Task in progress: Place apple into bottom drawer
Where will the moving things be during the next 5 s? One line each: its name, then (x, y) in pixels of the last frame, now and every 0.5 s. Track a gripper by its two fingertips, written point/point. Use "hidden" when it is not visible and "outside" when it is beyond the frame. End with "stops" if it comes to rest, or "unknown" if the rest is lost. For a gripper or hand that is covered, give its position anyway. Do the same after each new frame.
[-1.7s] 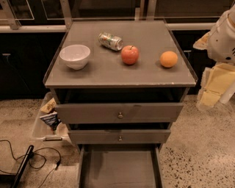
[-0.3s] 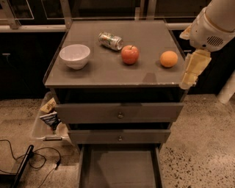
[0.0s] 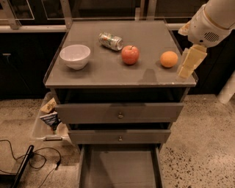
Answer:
robot gripper: (181, 79)/(179, 32) (176, 78)/(176, 31) (166, 71)/(169, 28) (155, 65)/(161, 27) (148, 63)/(154, 32) (139, 63)/(145, 33) (133, 64)/(138, 34) (129, 66)/(133, 38) (126, 65)/(129, 43) (125, 62)/(128, 45) (124, 61)/(127, 46)

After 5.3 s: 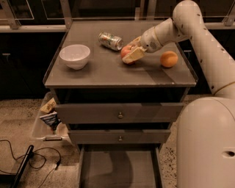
red apple: (130, 55) (133, 55) (141, 61) (150, 82) (151, 99) (148, 113) (141, 136) (137, 150) (135, 156) (132, 162) (130, 170)
robot gripper: (124, 61)/(127, 46) (129, 63)/(129, 46) (136, 71)/(136, 51) (145, 94)/(144, 70) (147, 111)/(145, 87) (144, 124)/(143, 102) (136, 146)/(137, 126) (133, 160)/(134, 141) (130, 165)/(132, 147) (128, 170)/(131, 154) (125, 177)/(129, 162)

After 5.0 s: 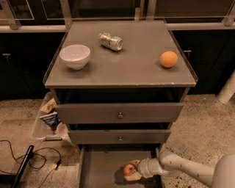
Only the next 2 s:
robot gripper: (125, 177)/(129, 162) (125, 178)/(129, 163) (126, 180)/(130, 166) (127, 179)/(130, 165) (127, 182)/(129, 167)

